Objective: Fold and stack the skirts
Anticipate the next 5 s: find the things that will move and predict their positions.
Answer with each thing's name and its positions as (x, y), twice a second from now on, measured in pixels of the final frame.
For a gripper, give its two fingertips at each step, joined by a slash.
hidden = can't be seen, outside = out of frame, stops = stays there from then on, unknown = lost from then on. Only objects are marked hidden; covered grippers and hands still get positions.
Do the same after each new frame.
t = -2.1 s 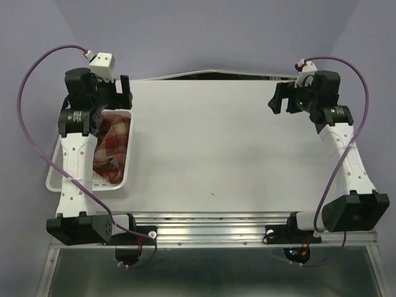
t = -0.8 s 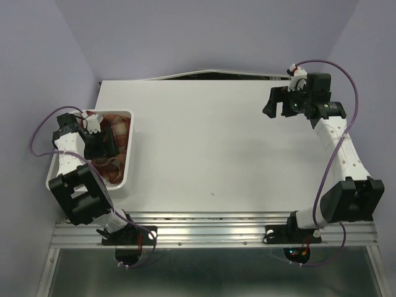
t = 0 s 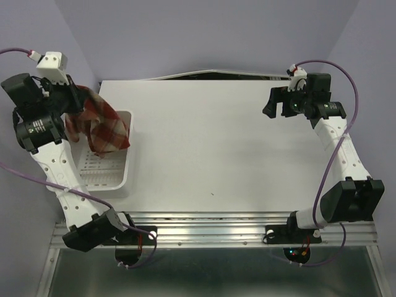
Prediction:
red plaid skirt: (99, 123) (129, 86) (205, 111) (223, 144) (222, 144) (221, 144) (221, 144) (221, 144) (221, 144) (221, 144) (218, 139)
robot's left gripper: (86, 92)/(86, 92) (127, 24)/(127, 24) (211, 84)/(211, 84) (209, 132)/(214, 133) (200, 123)/(212, 128) (183, 122)/(196, 127) (180, 121)/(193, 126) (178, 122)/(192, 126) (177, 121)/(190, 125) (173, 122)/(187, 125) (172, 123)/(186, 126)
robot's right gripper: (263, 110)/(281, 107) (263, 110)/(281, 107) (264, 114)/(282, 110) (258, 151)/(269, 146) (253, 167)/(255, 150) (238, 177)/(230, 163) (242, 172)/(233, 160) (249, 166)/(239, 155) (248, 170)/(237, 160) (246, 175)/(235, 167) (238, 172)/(237, 171)

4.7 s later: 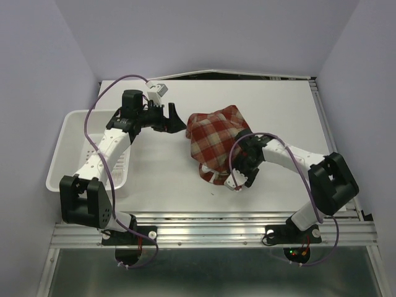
red plaid skirt: (220, 144) (216, 136) (221, 126) (230, 115) (225, 111) (225, 110) (226, 109) (232, 108) (234, 108) stops
robot's left gripper: (172, 123)/(186, 126) (172, 123)/(186, 126) (159, 120)/(174, 123) (172, 133)/(184, 136) (191, 132)/(204, 147) (206, 123)/(211, 142) (216, 119)/(217, 135) (193, 144)/(193, 144) (208, 128)/(205, 148) (225, 121)/(223, 141) (227, 112)/(225, 130)
robot's right gripper: (244, 177)/(234, 170) (236, 165)/(236, 165) (237, 89)/(237, 88) (237, 66)/(237, 65) (237, 65)/(237, 65) (235, 67)/(235, 66) (234, 67)/(234, 67) (247, 62)/(247, 62) (247, 62)/(247, 62) (241, 66)/(242, 66) (241, 68)/(241, 68)

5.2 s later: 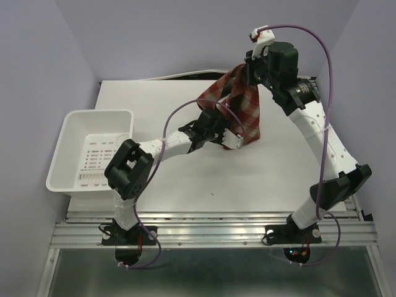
red plaid skirt: (235, 106) (236, 110) (237, 118) (237, 118) (236, 118) (235, 117) (235, 117) (234, 115) (229, 104) (227, 94) (228, 116)
robot's left gripper: (222, 120)/(219, 132) (188, 122)/(185, 131) (186, 121)/(191, 144) (205, 140)/(217, 158) (222, 143)/(238, 156) (219, 138)/(238, 144) (215, 138)/(218, 138) (186, 106)/(186, 106) (172, 69)/(172, 69) (170, 59)/(170, 59) (161, 85)/(161, 85)
robot's right gripper: (243, 68)/(243, 68) (258, 70)/(259, 70) (248, 75)/(248, 75) (245, 76)/(245, 76) (243, 76)/(243, 76) (241, 77)/(241, 77) (244, 78)/(244, 78) (270, 75)/(270, 75) (272, 64)/(273, 64) (278, 49)/(278, 49) (292, 71)/(292, 71)

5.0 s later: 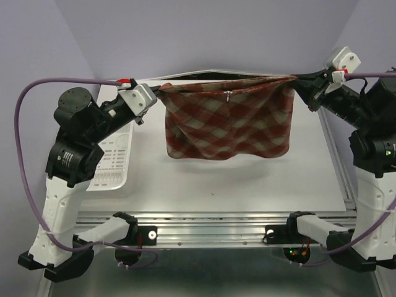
red plaid skirt: (228, 118) (229, 143) (228, 157) (228, 157) (228, 157) (228, 157) (228, 157) (229, 156) (231, 154) (238, 149) (233, 160)
robot's left gripper: (161, 86)/(161, 86) (172, 61)/(189, 74) (160, 91)/(176, 99) (173, 114)/(185, 120) (184, 111)/(190, 113) (181, 103)/(184, 104) (175, 103)/(181, 105) (179, 125)/(185, 126) (176, 125)/(182, 127) (175, 124)/(182, 126) (184, 144)/(188, 146)
robot's right gripper: (292, 73)/(292, 72) (266, 80)/(284, 71) (259, 96)/(269, 91) (251, 116)/(260, 112) (261, 112)/(266, 111) (269, 116)/(269, 116) (254, 105)/(265, 103) (255, 111)/(257, 110) (259, 109)/(259, 109) (270, 111)/(270, 111) (278, 130)/(278, 130)

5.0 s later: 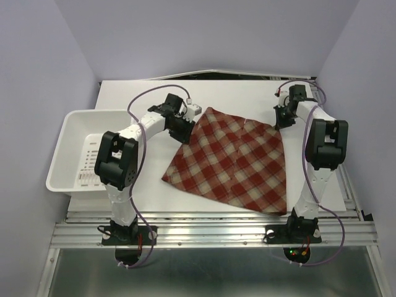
red plaid skirt: (234, 160) (228, 158) (211, 155) (207, 154) (209, 163) (209, 168) stops
robot's left gripper: (185, 140)/(188, 142) (182, 135)/(185, 136) (180, 114)/(187, 118) (186, 130)/(192, 133) (186, 138)/(192, 141) (189, 142)/(194, 146) (197, 111)/(202, 113) (179, 119)/(184, 119) (174, 88)/(185, 99) (176, 103)/(184, 112) (177, 110)/(182, 116)
robot's right gripper: (277, 129)/(277, 129) (280, 140)/(280, 140) (267, 140)/(273, 138) (244, 135)/(246, 134) (246, 167)/(247, 166) (243, 145)/(244, 144) (243, 132)/(244, 132) (245, 134)/(248, 134) (251, 111)/(258, 107) (252, 130)/(257, 127) (254, 130)/(255, 129)

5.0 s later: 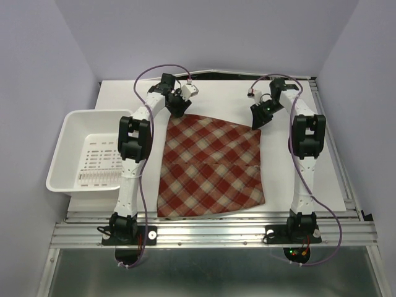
red plaid skirt: (210, 166) (209, 166) (212, 156) (214, 138) (216, 149) (217, 154) (216, 154) (216, 155) (217, 154) (218, 154) (218, 158)
robot's left gripper: (177, 110)/(182, 116) (179, 113)/(181, 116) (179, 105)/(179, 105) (173, 88)/(173, 88) (171, 131)/(171, 131) (176, 156)/(176, 156) (174, 141)/(179, 152) (173, 155)/(176, 164) (171, 163)/(171, 164) (173, 152)/(173, 152) (178, 183)/(178, 184)
robot's right gripper: (254, 130)/(255, 129) (253, 132)/(254, 131) (254, 121)/(254, 121) (261, 98)/(261, 98) (259, 132)/(259, 132) (257, 145)/(261, 139) (257, 150)/(260, 137) (257, 151)/(257, 148) (256, 146)/(256, 146) (259, 131)/(259, 131) (264, 160)/(264, 155)

